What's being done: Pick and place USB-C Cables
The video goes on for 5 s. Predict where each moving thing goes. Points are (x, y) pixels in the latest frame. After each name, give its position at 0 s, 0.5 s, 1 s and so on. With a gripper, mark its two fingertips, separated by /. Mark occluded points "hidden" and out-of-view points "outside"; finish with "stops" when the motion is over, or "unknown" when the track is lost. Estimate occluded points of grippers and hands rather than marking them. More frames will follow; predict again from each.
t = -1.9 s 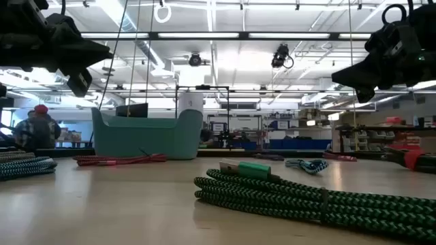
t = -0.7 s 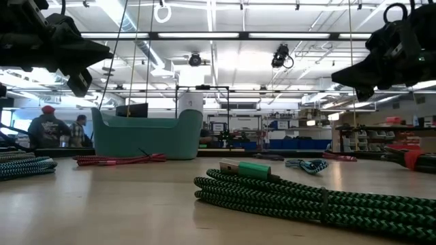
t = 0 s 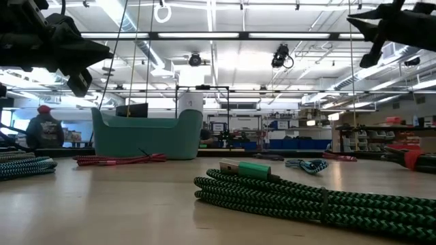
purple braided cable: (268, 157) (268, 157) (268, 157) (268, 157) (268, 157) (251, 123) (181, 65) (164, 108) hidden hidden hidden
robot's right gripper: (347, 16)/(346, 19) (290, 59)/(290, 60) (257, 114)/(262, 117) (261, 144)/(269, 148) (261, 162)/(269, 163) (248, 129)/(249, 129) (176, 61)/(176, 62) (160, 105)/(162, 107) (163, 109)/(166, 111) (180, 72)/(185, 77) (226, 74)/(231, 77)

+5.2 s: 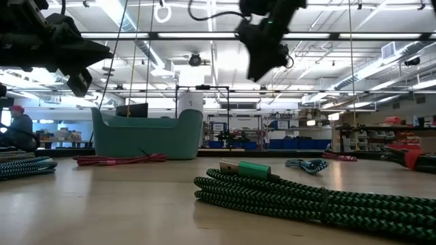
black cable with red strap: (414, 160) (414, 160) (414, 160) (407, 158) (330, 115) (213, 46) (168, 33) (161, 33) (150, 52) (136, 97) (131, 122)
robot's left gripper: (109, 53)/(108, 50) (109, 53)/(108, 50) (111, 52)/(110, 49) (111, 21)/(109, 17) (120, 29)/(120, 25) (154, 50)/(157, 34) (165, 52)/(169, 31) (167, 45)/(168, 39) (157, 72)/(159, 69) (131, 118)/(134, 117) (113, 135)/(118, 135)
robot's right gripper: (253, 81)/(259, 84) (354, 112)/(364, 117) (412, 146)/outside (406, 175)/(418, 176) (282, 117)/(284, 120) (206, 35)/(207, 39) (152, 11)/(153, 14) (154, 17)/(155, 25) (202, 45)/(206, 56) (236, 75)/(241, 79) (251, 75)/(256, 77)

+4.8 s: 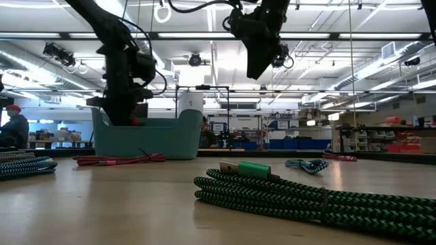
pink braided cable: (339, 157) (339, 157) (339, 157) (339, 157) (340, 157) (341, 157) (335, 151) (299, 117) (201, 79) (171, 107) hidden
robot's left gripper: (119, 131)/(123, 130) (102, 133)/(114, 133) (124, 95)/(137, 93) (143, 60)/(151, 58) (187, 41)/(193, 38) (201, 40)/(206, 37) (200, 40)/(204, 37) (172, 42)/(177, 40) (159, 35)/(164, 34) (155, 27)/(159, 26) (155, 28)/(159, 27)
robot's right gripper: (250, 78)/(255, 80) (262, 64)/(266, 64) (276, 64)/(279, 64) (275, 84)/(281, 90) (329, 130)/(341, 131) (336, 157)/(348, 155) (346, 162)/(346, 162) (303, 120)/(303, 120) (191, 64)/(191, 65) (169, 109)/(170, 109) (169, 111)/(174, 116)

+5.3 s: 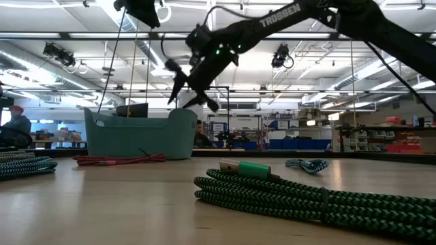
red braided cable: (120, 160) (120, 160) (120, 160) (120, 160) (120, 160) (120, 160) (121, 159) (123, 159) (136, 103) (142, 98) (139, 121)
robot's left gripper: (155, 28)/(159, 27) (155, 28)/(159, 27) (159, 27)/(164, 25) (143, 39)/(148, 35) (136, 90)/(146, 89) (131, 141)/(143, 146) (105, 169)/(116, 175) (117, 170)/(118, 170) (132, 105)/(134, 103) (146, 102)/(148, 102) (133, 135)/(137, 135)
robot's right gripper: (169, 100)/(177, 109) (209, 52)/(217, 56) (282, 76)/(288, 78) (306, 103)/(311, 107) (291, 93)/(295, 99) (295, 88)/(298, 95) (290, 83)/(294, 91) (279, 74)/(284, 82) (278, 77)/(283, 84) stops

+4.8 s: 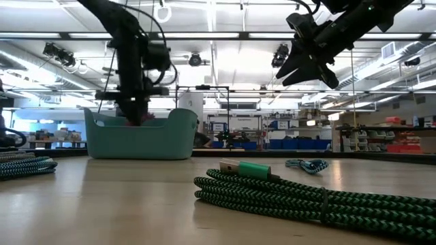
light blue braided cable: (22, 169) (22, 169) (22, 169) (22, 169) (22, 169) (23, 169) (47, 153) (129, 90) (138, 73) (127, 118) hidden
robot's left gripper: (136, 127)/(138, 127) (128, 136)/(138, 136) (138, 97)/(149, 95) (133, 63)/(141, 57) (40, 90)/(72, 78) outside/(21, 164) (9, 183)/(15, 182) (146, 73)/(149, 72) (145, 71)/(146, 71) (129, 118)/(132, 118) (124, 117)/(134, 118)

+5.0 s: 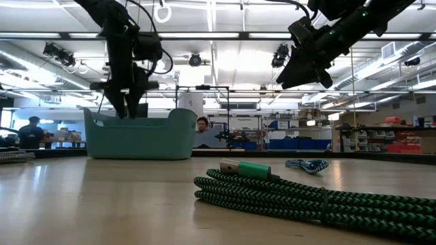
white and black braided cable: (12, 157) (12, 157) (12, 157) (12, 157) (12, 157) (26, 159) (39, 159) (113, 99) (164, 89) hidden hidden
robot's left gripper: (124, 117)/(134, 118) (130, 75)/(138, 74) (82, 58)/(95, 58) outside/(19, 121) outside/(14, 154) outside (23, 171)/(25, 171) (122, 89)/(123, 88) (168, 81)/(170, 81) (174, 118)/(178, 117) (173, 118)/(181, 114)
robot's right gripper: (277, 83)/(281, 88) (277, 83)/(281, 88) (277, 83)/(281, 88) (277, 83)/(281, 88) (277, 82)/(282, 87) (271, 74)/(277, 80) stops

